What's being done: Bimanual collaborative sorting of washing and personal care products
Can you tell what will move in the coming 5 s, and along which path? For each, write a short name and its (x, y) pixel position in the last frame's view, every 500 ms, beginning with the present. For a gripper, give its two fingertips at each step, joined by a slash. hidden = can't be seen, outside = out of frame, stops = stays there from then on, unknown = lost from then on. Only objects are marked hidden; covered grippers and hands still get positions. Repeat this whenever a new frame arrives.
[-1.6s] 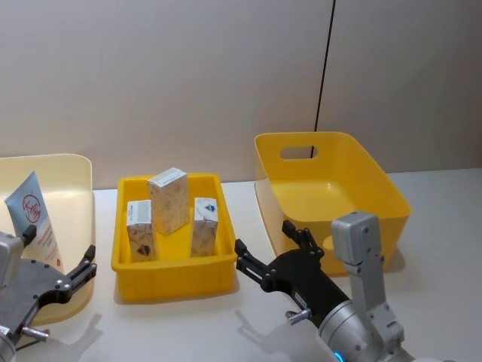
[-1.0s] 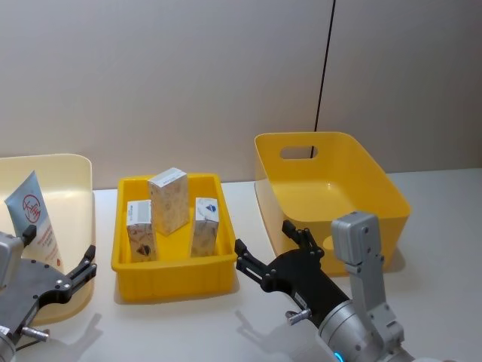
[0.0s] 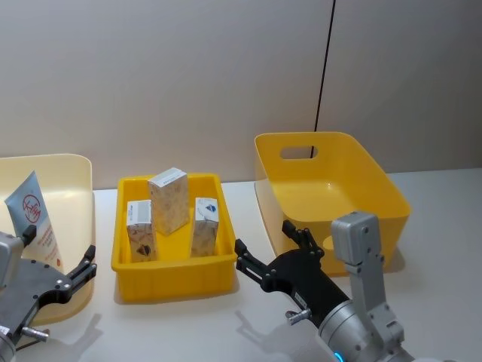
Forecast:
blue and white facial cleanser tube: (36, 226) (36, 226) (36, 226) (36, 226) (36, 226) (36, 226) (32, 226) (31, 221) (42, 208) (58, 193) (81, 201)
robot's left gripper: (30, 225)/(87, 245) (23, 223)/(81, 242) (2, 224)/(62, 237) outside/(48, 228) (1, 215)/(56, 222) outside/(51, 213) (6, 207)/(38, 208) (15, 203)/(29, 204) (19, 173)/(31, 175) (41, 157)/(53, 160) (85, 173)/(95, 180)

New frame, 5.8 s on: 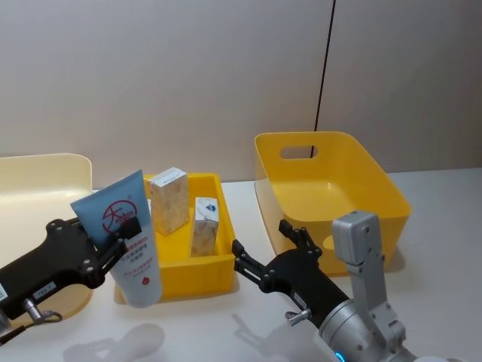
blue and white facial cleanser tube: (125, 237) (128, 240) (130, 242) (130, 242) (130, 243) (130, 243) (130, 243) (131, 244) (153, 232) (189, 212) (225, 192)
robot's left gripper: (124, 206)/(133, 215) (129, 211)/(137, 220) (130, 212)/(138, 221) (130, 213)/(139, 222) (130, 213)/(139, 222) (130, 213)/(139, 222) (130, 213)/(139, 222) (130, 211)/(140, 222) (124, 202)/(150, 231) (118, 198)/(154, 236) (118, 198)/(154, 236)
robot's right gripper: (235, 246)/(281, 225) (218, 249)/(261, 223) (197, 266)/(234, 231) (170, 286)/(204, 245) (146, 288)/(181, 245) (120, 294)/(154, 248) (115, 289)/(141, 254) (115, 285)/(136, 257) (115, 285)/(135, 258) (146, 263)/(168, 239) (204, 225)/(227, 206)

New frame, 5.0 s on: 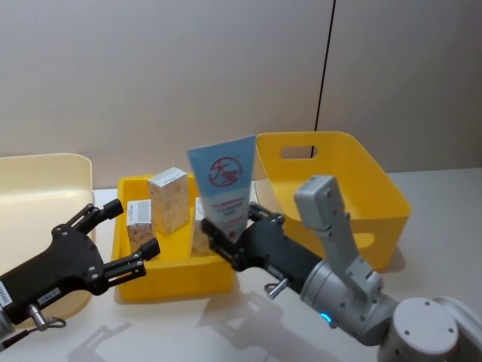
blue and white facial cleanser tube: (225, 192) (278, 159) (322, 137) (345, 138) (354, 162) (356, 188) (353, 204) (353, 204) (353, 204) (352, 206) (344, 212)
robot's left gripper: (118, 198)/(154, 236) (118, 198)/(154, 236) (118, 198)/(154, 236) (118, 198)/(154, 236) (118, 198)/(154, 236) (118, 198)/(154, 236) (118, 198)/(154, 236) (118, 198)/(154, 236) (118, 198)/(154, 236) (118, 198)/(154, 236) (107, 204)/(148, 238)
robot's right gripper: (204, 225)/(227, 206) (257, 185)/(283, 170) (303, 158)/(331, 147) (333, 161)/(361, 153) (339, 171)/(368, 164) (331, 176)/(378, 166) (331, 177)/(379, 167) (326, 168)/(375, 157) (322, 159)/(374, 147) (317, 156)/(369, 143) (273, 199)/(322, 183)

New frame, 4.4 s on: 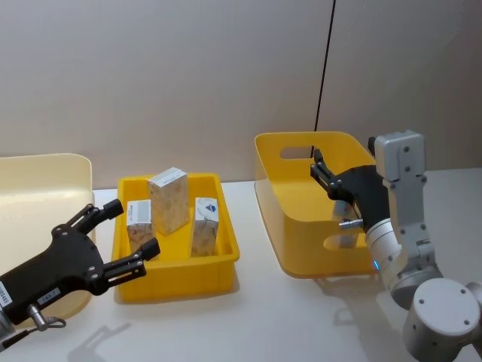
blue and white facial cleanser tube: (353, 204) (346, 211) (340, 219) (339, 224) stops
robot's left gripper: (118, 198)/(154, 236) (111, 203)/(150, 238) (92, 211)/(137, 241) (69, 218)/(119, 243) (40, 223)/(96, 245) (30, 225)/(88, 245) stops
robot's right gripper: (318, 155)/(370, 142) (286, 187)/(335, 172) (240, 243)/(287, 223) (238, 246)/(284, 226) (238, 246)/(284, 226) (238, 246)/(284, 226) (234, 244)/(280, 224) (220, 235)/(264, 214) (203, 226)/(247, 206) (191, 221)/(235, 202) (184, 221)/(228, 205)

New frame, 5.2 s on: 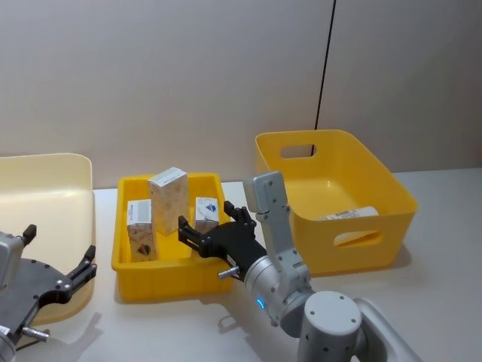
small carton with blue logo: (204, 227) (203, 227) (200, 225) (196, 222) (223, 182) (250, 142) (280, 125) (316, 142) (342, 160) (329, 179) (321, 191)
robot's right gripper: (181, 222)/(225, 206) (176, 224)/(218, 209) (183, 220)/(207, 212) (185, 214)/(204, 208) (186, 182)/(206, 175) (216, 130)/(237, 124) (280, 101)/(303, 96) (330, 121)/(354, 118) (333, 147)/(355, 144) (318, 168)/(339, 166) (305, 182)/(334, 179)

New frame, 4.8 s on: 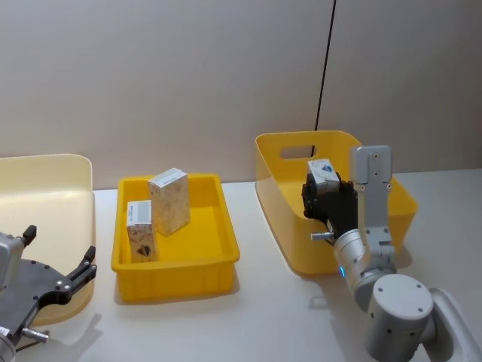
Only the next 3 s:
small carton with blue logo: (321, 191) hidden hidden hidden hidden (307, 218) (307, 218)
robot's right gripper: (311, 178)/(332, 176) (297, 186)/(338, 182) (292, 181)/(340, 176) (288, 155)/(338, 148) (281, 168)/(329, 159) (253, 215)/(301, 199) (237, 246)/(284, 226)

